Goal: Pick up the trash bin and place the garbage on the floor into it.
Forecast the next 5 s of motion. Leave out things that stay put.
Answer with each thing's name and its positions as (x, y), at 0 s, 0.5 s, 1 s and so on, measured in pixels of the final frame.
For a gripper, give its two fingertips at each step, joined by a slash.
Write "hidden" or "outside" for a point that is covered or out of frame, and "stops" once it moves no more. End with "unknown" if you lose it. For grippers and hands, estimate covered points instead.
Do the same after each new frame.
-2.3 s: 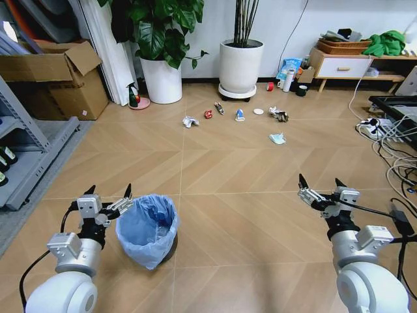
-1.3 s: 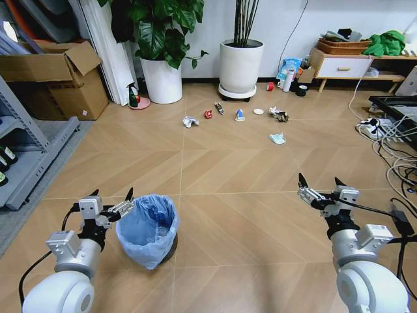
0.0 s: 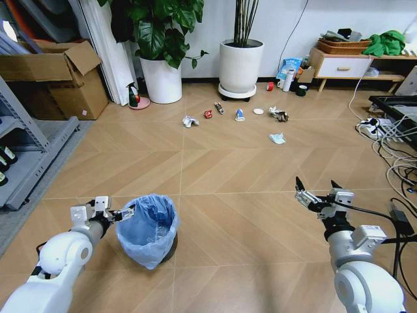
trash bin with blue liner: (148, 231) (148, 231) (148, 231) (148, 231) (144, 221) (139, 199) (140, 194) (144, 201) stops
crumpled white paper: (190, 122) (190, 122) (190, 122) (190, 122) (190, 122) (190, 122) (190, 123) (190, 128) (189, 139) (188, 150) (187, 167)
crushed red can: (208, 114) (208, 114) (208, 114) (208, 114) (208, 114) (208, 114) (208, 115) (208, 121) (208, 130) (209, 140) (210, 155)
blue and white paper cup: (240, 115) (240, 115) (240, 115) (240, 115) (240, 115) (240, 115) (240, 116) (241, 121) (243, 130) (247, 141) (251, 156)
robot's left gripper: (111, 208)/(134, 206) (115, 212)/(137, 210) (115, 220)/(131, 219) (123, 222)/(127, 222) (125, 216)/(126, 216) (110, 191)/(110, 191) (111, 191)/(111, 191) (115, 195)/(115, 195) stops

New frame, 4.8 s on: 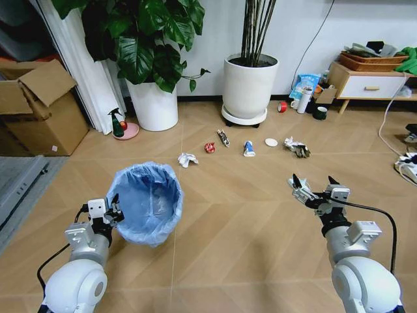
trash bin with blue liner: (145, 203) (144, 203) (142, 203) (138, 203) (132, 207) (117, 205) (121, 209) (129, 205) stops
crumpled white paper: (188, 159) (187, 180) (187, 205) (186, 230) (185, 230) (185, 230) (185, 230) (185, 230) (184, 230) stops
crushed red can: (210, 147) (211, 166) (213, 186) (215, 207) stops
blue and white paper cup: (249, 149) (255, 167) (262, 188) (268, 209) stops
robot's left gripper: (117, 197)/(117, 197) (116, 197)/(116, 197) (115, 196)/(115, 196) (110, 197)/(111, 197) (104, 200)/(104, 200) (87, 200)/(87, 200) (93, 203)/(93, 203) (103, 198)/(103, 198) stops
robot's right gripper: (327, 177)/(296, 176) (325, 177)/(295, 176) (324, 178)/(294, 177) (321, 178)/(291, 178) (296, 182)/(272, 186) (249, 192)/(230, 202) (203, 208)/(189, 222) (193, 223)/(180, 236) (193, 227)/(180, 240) (190, 228)/(182, 236) (187, 231)/(185, 232)

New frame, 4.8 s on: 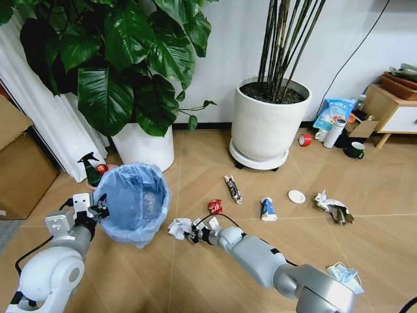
trash bin with blue liner: (132, 205) (132, 205) (132, 206) (138, 206) (153, 204) (160, 201) (159, 200) (158, 199) (152, 200) (153, 202) (154, 203)
crumpled white paper: (181, 228) (182, 228) (193, 203) (195, 167) (174, 163) (155, 179) (161, 179) (165, 197) (161, 206) (162, 209) (163, 210)
robot's left gripper: (105, 196)/(105, 196) (105, 196)/(105, 196) (106, 197)/(106, 197) (112, 195)/(112, 195) (133, 194)/(133, 194) (139, 189)/(140, 189) (138, 188)/(138, 188) (137, 187)/(137, 187) (131, 189)/(131, 189) stops
robot's right gripper: (188, 230)/(184, 234) (188, 229)/(188, 229) (198, 207)/(198, 207) (207, 167)/(207, 167) (177, 157)/(177, 157) (167, 181)/(165, 183) (168, 178)/(156, 187) (170, 177)/(151, 191) (191, 157)/(171, 166) (244, 185)/(227, 190) (231, 198)/(215, 201)

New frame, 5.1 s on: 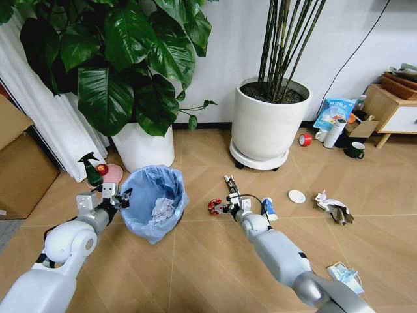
crushed red can: (215, 207) (215, 207) (215, 207) (215, 203) (217, 195) (219, 187) (205, 166) (168, 166) (148, 199) (153, 220) (152, 224)
robot's left gripper: (131, 191)/(131, 191) (130, 190)/(131, 190) (130, 189)/(130, 189) (131, 188)/(131, 188) (131, 190)/(131, 190) (128, 191)/(129, 191) (129, 198)/(129, 198) (134, 195)/(134, 195) (133, 193)/(133, 193) (132, 193)/(132, 193) (131, 200)/(131, 200)
robot's right gripper: (230, 199)/(214, 203) (221, 202)/(206, 205) (221, 204)/(205, 206) (217, 205)/(209, 206) (217, 206)/(214, 207) (221, 196)/(218, 197) (212, 157)/(209, 158) (164, 177)/(160, 180) (157, 186)/(145, 194) (203, 158)/(181, 166) (270, 169)/(248, 172)

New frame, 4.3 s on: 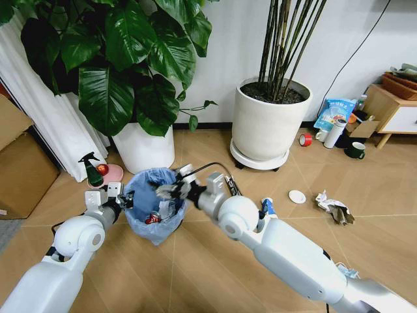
trash bin with blue liner: (156, 205) (156, 209) (156, 212) stops
crumpled white paper: (166, 209) (166, 213) (166, 217) stops
crushed red can: (153, 218) (152, 222) (151, 226) (150, 230) (151, 228) (152, 228) (153, 227) (155, 227) (152, 226) stops
blue and white paper cup: (268, 209) (268, 209) (268, 209) (268, 210) (273, 222) (272, 226) (251, 228) (229, 228) (233, 233) stops
robot's left gripper: (133, 192)/(133, 192) (131, 198)/(131, 198) stops
robot's right gripper: (168, 172)/(149, 183) (251, 165)/(230, 170) (289, 179)/(265, 181) (288, 181)/(265, 182) (286, 182)/(263, 183) (285, 184)/(262, 186) (284, 188)/(261, 189) (284, 187)/(261, 190) (281, 194)/(259, 197) (256, 225)/(238, 230) (248, 229)/(231, 233)

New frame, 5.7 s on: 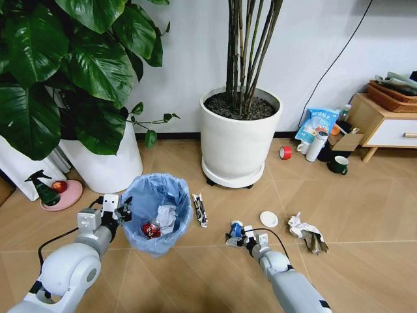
trash bin with blue liner: (156, 213) (156, 211) (156, 211) (157, 215) (161, 211) (166, 205) (167, 200) (162, 198) (157, 197) (157, 195) (158, 193)
crumpled white paper: (166, 218) (166, 215) (165, 215) (165, 221) (170, 217) (176, 210) (177, 206) (172, 203) (167, 201) (167, 199) (168, 196)
crushed red can: (151, 229) (150, 226) (150, 226) (150, 231) (156, 226) (163, 219) (164, 215) (158, 213) (151, 212) (150, 210) (151, 208)
blue and white paper cup: (235, 233) (234, 230) (237, 229) (243, 198) (218, 186) (186, 179) (166, 180) (165, 192) (164, 205) stops
robot's left gripper: (131, 199)/(131, 199) (130, 197)/(130, 197) (130, 196)/(130, 196) (130, 199)/(130, 199) (140, 198)/(140, 198) (147, 190)/(147, 190) (145, 187)/(146, 188) (135, 188)/(135, 188) (131, 185)/(131, 185) (132, 183)/(132, 183) (132, 181)/(132, 181)
robot's right gripper: (243, 230)/(227, 234) (237, 229)/(229, 231) (236, 229)/(233, 230) (243, 202)/(241, 202) (209, 161)/(208, 161) (167, 165)/(164, 167) (175, 167)/(161, 177) (229, 163)/(209, 171) (241, 187)/(221, 194) (238, 202)/(219, 210) (215, 223)/(199, 230)

